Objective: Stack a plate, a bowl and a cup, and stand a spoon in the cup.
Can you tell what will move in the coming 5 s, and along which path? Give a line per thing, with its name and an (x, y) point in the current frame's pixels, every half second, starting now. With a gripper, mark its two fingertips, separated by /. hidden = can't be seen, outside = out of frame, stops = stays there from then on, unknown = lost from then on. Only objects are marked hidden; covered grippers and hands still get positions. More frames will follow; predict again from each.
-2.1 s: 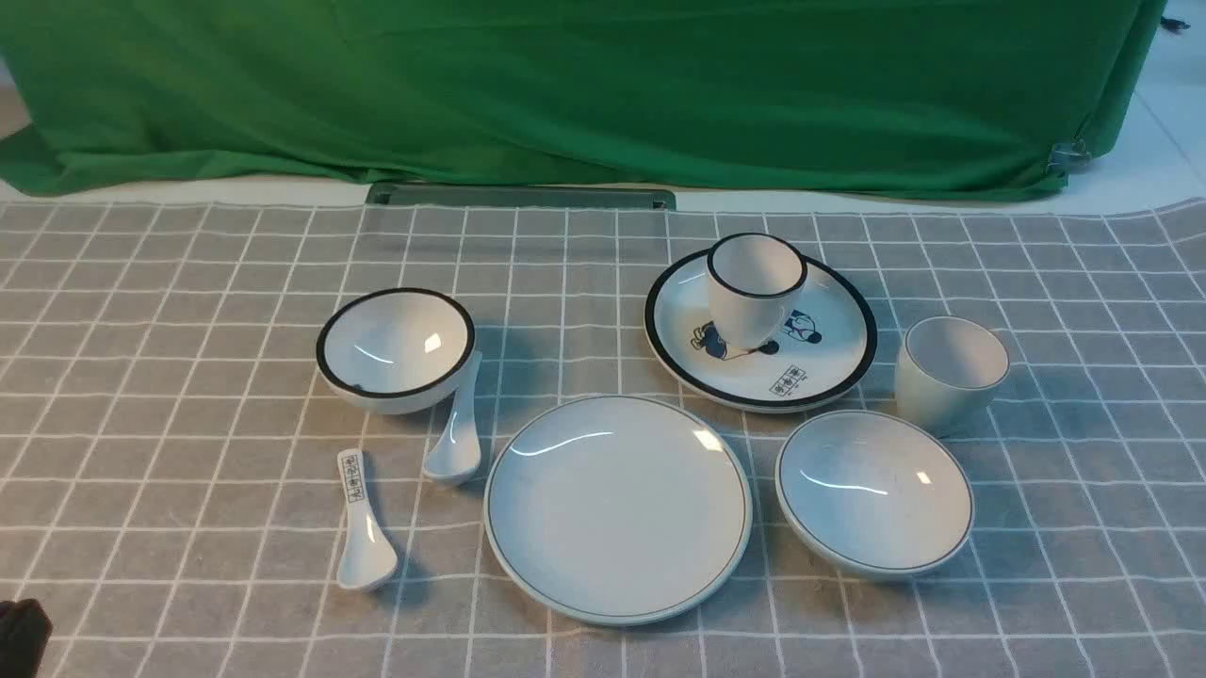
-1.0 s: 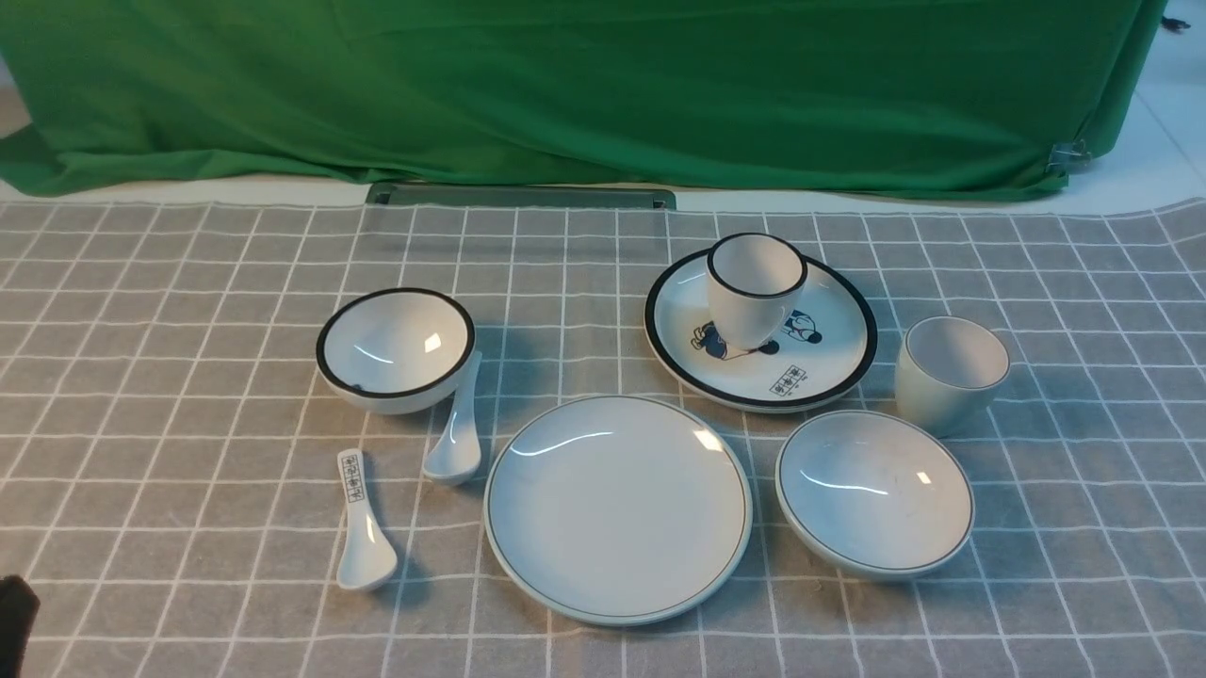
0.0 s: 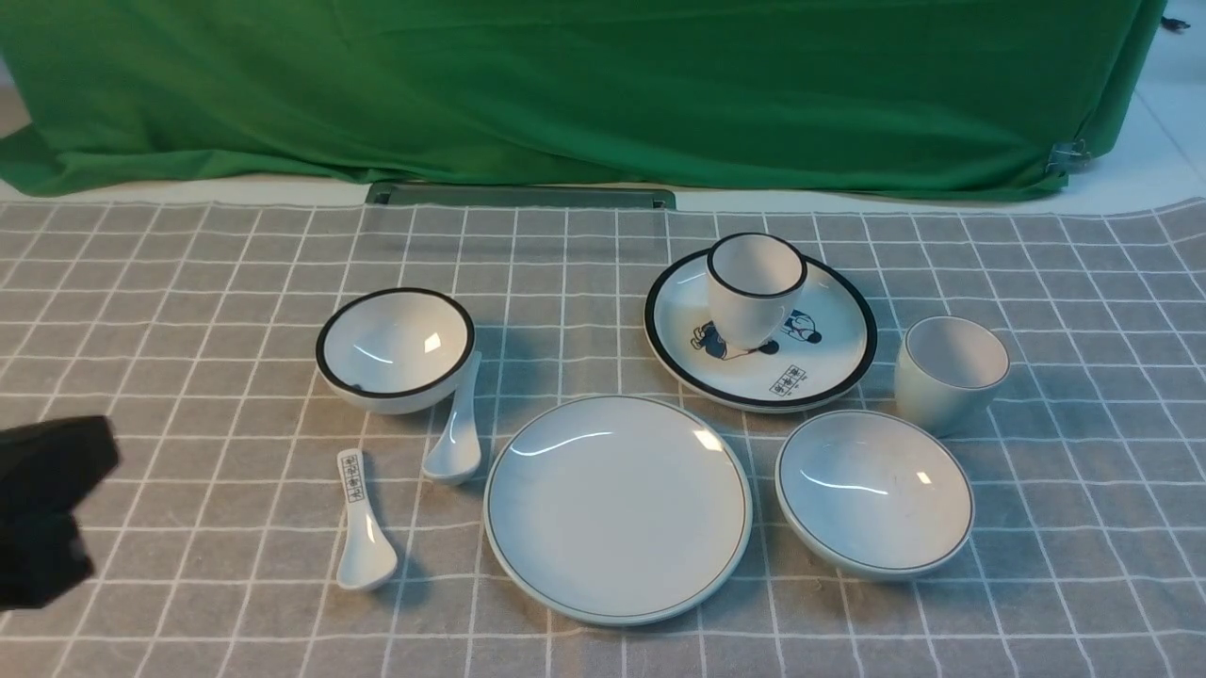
white thin-rimmed bowl: (874, 493) (874, 493) (874, 493) (874, 493) (876, 493) (871, 490) (750, 452) (701, 464) (653, 477) (624, 484) (624, 484)
robot's left gripper: (76, 441)/(80, 441) (293, 512)/(296, 513) (294, 499)/(297, 500) (260, 501)/(263, 504) (236, 536)/(239, 539) (238, 558)/(240, 561) (236, 569)/(239, 572) (230, 565)/(233, 568) (229, 562)/(232, 566) (221, 561)/(224, 564) (215, 530)/(218, 533)
robot's right gripper: outside outside (1201, 511)/outside (881, 534)/(928, 497) (806, 558)/(849, 515) (809, 546)/(827, 525) (671, 508)/(679, 496) (581, 526)/(588, 514) (558, 555)/(600, 498) (831, 368)/(867, 329) (905, 371)/(959, 343)

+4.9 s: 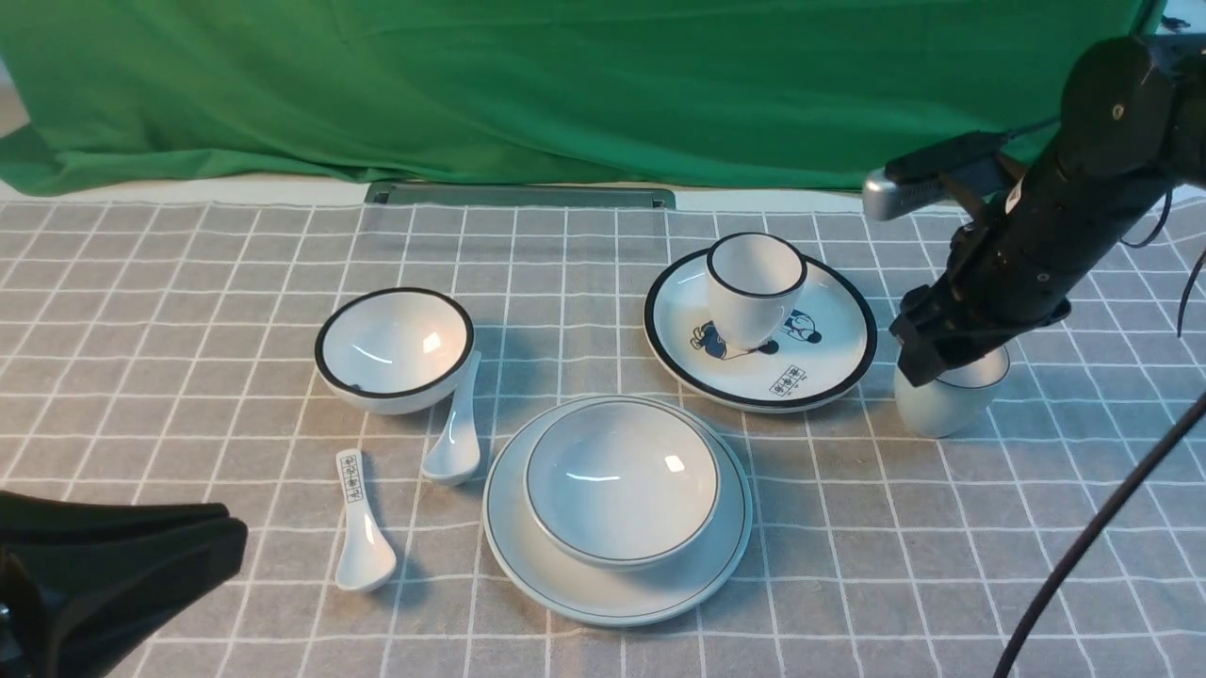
white thin-rimmed cup: (952, 375) (957, 375) (750, 425) hidden (618, 463) stops
robot's left gripper: (217, 542)/(220, 545) (215, 528)/(217, 531) (216, 560)/(219, 564) (218, 563)/(220, 566) (218, 563)/(220, 566) (218, 563)/(220, 566) (243, 548)/(246, 550) (386, 462)/(389, 463) (447, 447)/(466, 453) (429, 430)/(491, 441) (436, 405)/(491, 415)
robot's right gripper: (910, 369)/(965, 340) (901, 392)/(919, 382) (683, 430)/(692, 419) (580, 519)/(588, 507) (603, 499)/(610, 488) (587, 522)/(626, 462) (688, 325)/(711, 291) (967, 423)/(970, 418) (1010, 521)/(1015, 513) (1004, 530)/(1010, 520) (1004, 531)/(1011, 519)

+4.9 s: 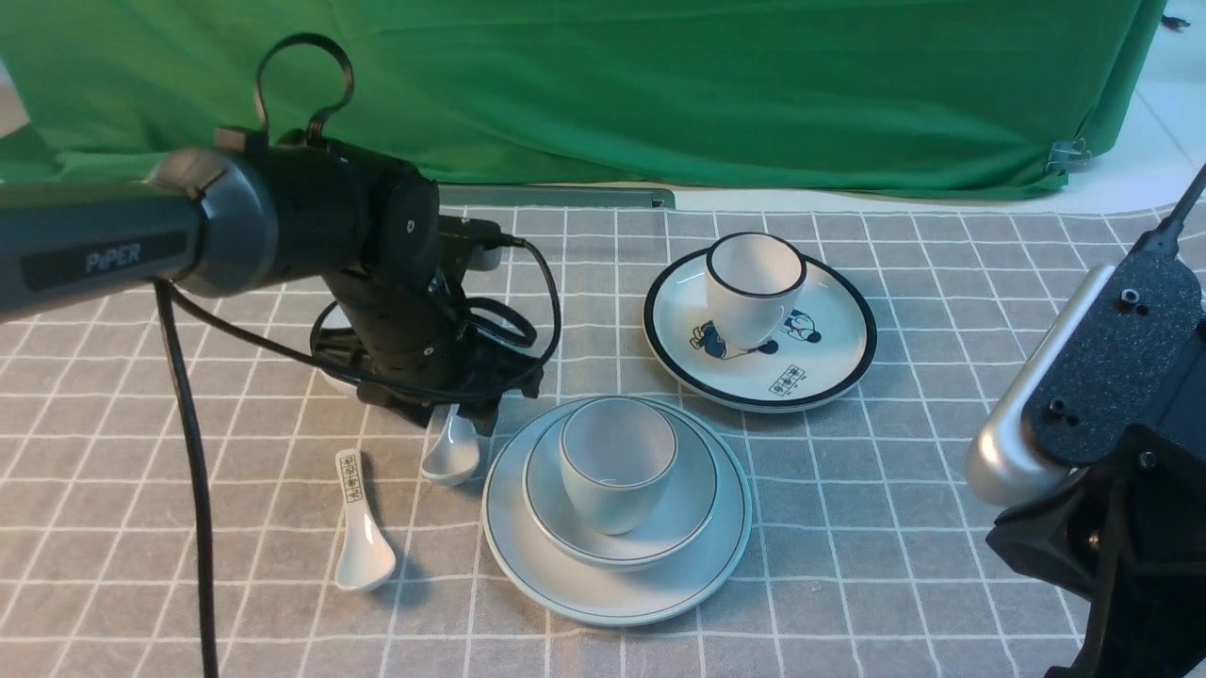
plain white spoon: (456, 424) (456, 424) (454, 418) (453, 413) (514, 365) (609, 275) (652, 337) (644, 359) (642, 395) (643, 411) (643, 412)
robot's left gripper: (432, 414)/(486, 424) (438, 419)/(491, 430) (444, 423)/(489, 433) (445, 440)/(473, 445) (510, 360)/(541, 371) (609, 269)/(639, 287) (657, 329)/(684, 346) (639, 348)/(666, 362) (630, 368)/(665, 390) (619, 343)/(656, 365) (349, 331)/(351, 332)
robot's right gripper: (1004, 531)/(1011, 519) (1003, 532)/(1011, 519) (1005, 534)/(1013, 521) (1018, 546)/(1026, 532) (1068, 503)/(1078, 490) (1156, 463)/(1167, 451) (1160, 464)/(1172, 452) (1158, 460)/(1170, 448) (1157, 459)/(1169, 446) (1158, 457)/(1170, 444) outside

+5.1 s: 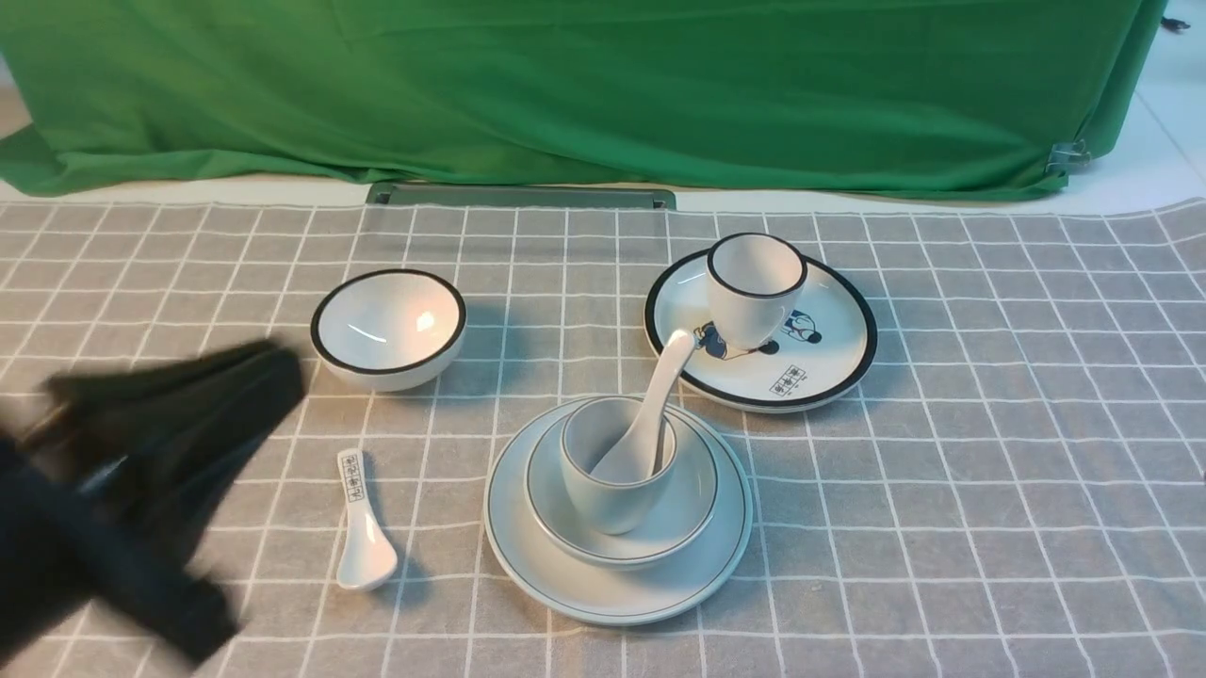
robot's left gripper: (270, 381)/(271, 382) (185, 553)/(186, 555) (215, 599)/(217, 600) (215, 599)/(217, 600) (214, 598)/(217, 600) (215, 598)/(217, 601) (61, 567)/(64, 568) (43, 624)/(46, 624) stops

